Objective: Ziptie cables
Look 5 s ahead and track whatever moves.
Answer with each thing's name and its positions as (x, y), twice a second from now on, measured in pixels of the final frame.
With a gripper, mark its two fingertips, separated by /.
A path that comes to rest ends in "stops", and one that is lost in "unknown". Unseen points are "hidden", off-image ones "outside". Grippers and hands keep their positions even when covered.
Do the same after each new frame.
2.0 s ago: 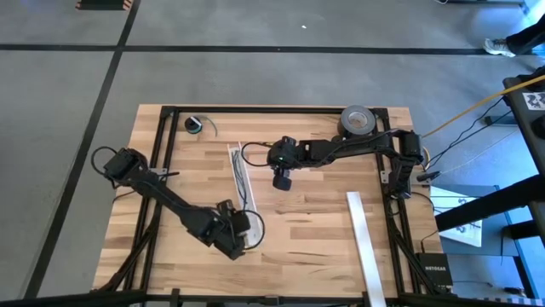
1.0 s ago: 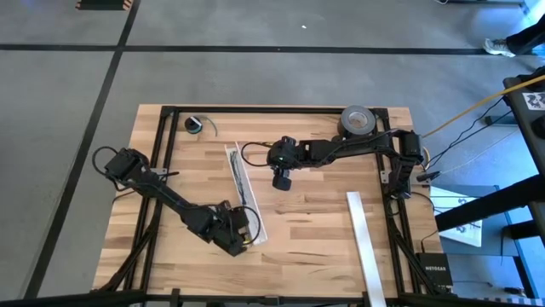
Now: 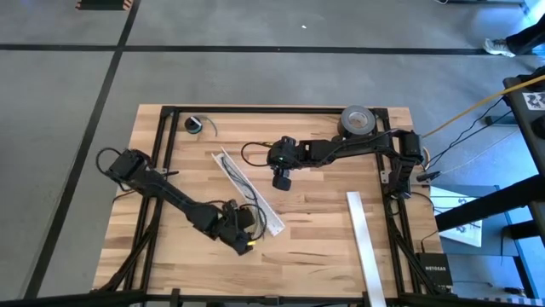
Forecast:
robot's left gripper: (249, 220)/(253, 232) (260, 217)/(263, 229) (274, 204)/(278, 216) (262, 202)/(264, 216) (273, 206)/(268, 216) (283, 203)/(278, 213) (287, 197)/(284, 208) (288, 191)/(286, 204) (277, 185)/(279, 199) (258, 173)/(265, 183) (261, 181)/(265, 193)

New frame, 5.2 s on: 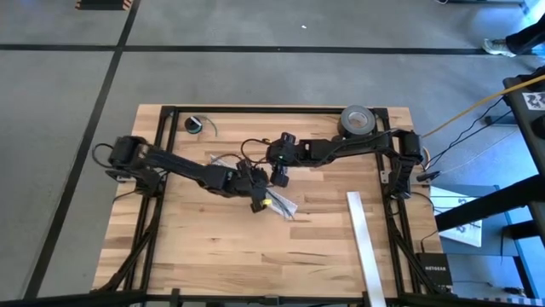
white slotted cable duct with wires: (251, 187) (251, 187) (249, 189) (248, 195) (246, 200) (246, 198) (248, 195) stops
robot's left gripper: (262, 178)/(267, 190) (247, 183)/(245, 196) (243, 189)/(241, 201) (252, 199)/(253, 202) (255, 202)/(256, 207) (255, 199)/(252, 208) (254, 198)/(251, 203) (256, 196)/(251, 208) (251, 200)/(247, 212) stops
robot's right gripper: (270, 164)/(272, 157) (267, 162)/(268, 155) (265, 162)/(266, 154) (284, 169)/(287, 162) (284, 173)/(287, 166) (273, 171)/(275, 164) (294, 170)/(296, 163) (329, 194)/(337, 182) (349, 213)/(363, 205) (346, 214)/(360, 208) (343, 209)/(352, 204)

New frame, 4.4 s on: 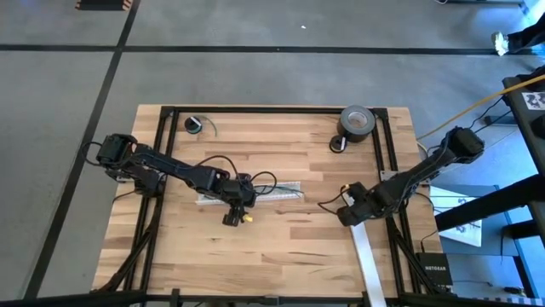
long white duct cover: (364, 248) (358, 246) (354, 246) stops
robot's left gripper: (251, 200)/(248, 212) (253, 199)/(249, 212) (261, 194)/(259, 207) (259, 188)/(257, 200) stops
robot's right gripper: (346, 216)/(361, 209) (347, 211)/(356, 207) (330, 200)/(335, 195) (301, 203)/(303, 197) (296, 194)/(299, 188) (297, 195)/(299, 190) (301, 191)/(304, 186) (301, 196)/(303, 191) (300, 185)/(303, 179) (298, 186)/(301, 181) (302, 182)/(305, 177)

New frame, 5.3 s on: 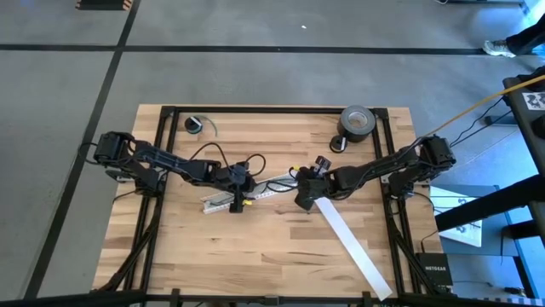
robot's right gripper: (300, 180)/(303, 175) (306, 175)/(309, 170) (294, 162)/(296, 157) (294, 181)/(295, 175) (303, 177)/(305, 172) (321, 203)/(327, 194) (322, 217)/(333, 206) (321, 212)/(331, 202) (322, 213)/(330, 206) (324, 210)/(327, 206) (316, 217)/(324, 206)

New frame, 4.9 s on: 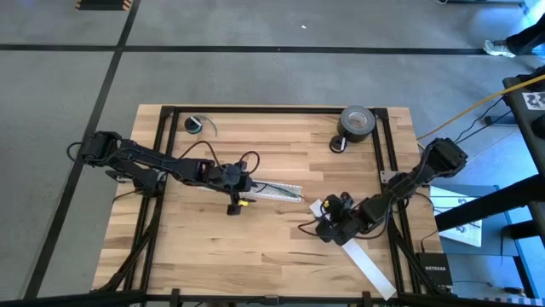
white slotted cable duct with wires: (250, 188) (250, 188) (250, 188) (250, 188) (250, 188) (249, 189) (247, 190) (240, 196) (237, 198) stops
long white duct cover: (353, 249) (353, 249) (352, 247) (352, 244) (351, 244) (347, 246) (348, 246) (349, 246) (349, 246) (347, 237) (345, 229)
robot's left gripper: (257, 188)/(256, 201) (257, 189)/(256, 201) (259, 186)/(258, 199) (259, 186)/(258, 198) (270, 184)/(269, 197) (278, 183)/(275, 198) (266, 189)/(264, 202) (254, 197)/(254, 208) stops
robot's right gripper: (316, 218)/(323, 209) (315, 221)/(324, 206) (316, 218)/(325, 204) (316, 215)/(323, 206) (317, 211)/(323, 201) (318, 213)/(323, 206) (319, 215)/(323, 209) (316, 223)/(323, 212) (320, 218)/(331, 205) (316, 212)/(322, 203) (309, 205)/(316, 195)

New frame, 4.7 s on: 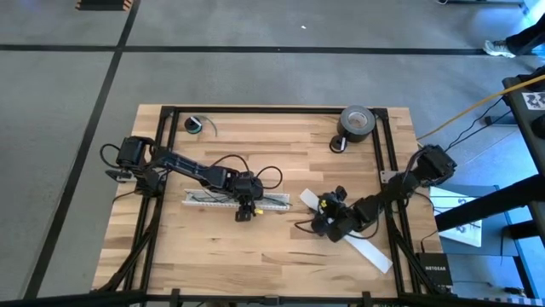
long white duct cover: (346, 230) (344, 228) (343, 225) (342, 225) (341, 225) (340, 224) (337, 225) (335, 224) (333, 221) (332, 217) (331, 214)
robot's left gripper: (254, 200)/(253, 212) (254, 201)/(252, 213) (256, 200)/(254, 212) (253, 201)/(251, 214) (260, 199)/(257, 214) (280, 203)/(276, 218) (285, 206)/(282, 218) stops
robot's right gripper: (311, 207)/(318, 198) (308, 205)/(314, 196) (308, 206)/(314, 197) (306, 209)/(311, 199) (305, 211)/(309, 200) (305, 212)/(308, 201) (301, 218)/(304, 206) (299, 222)/(300, 210) (298, 220)/(298, 208) (297, 215)/(296, 203) (293, 213)/(293, 202)

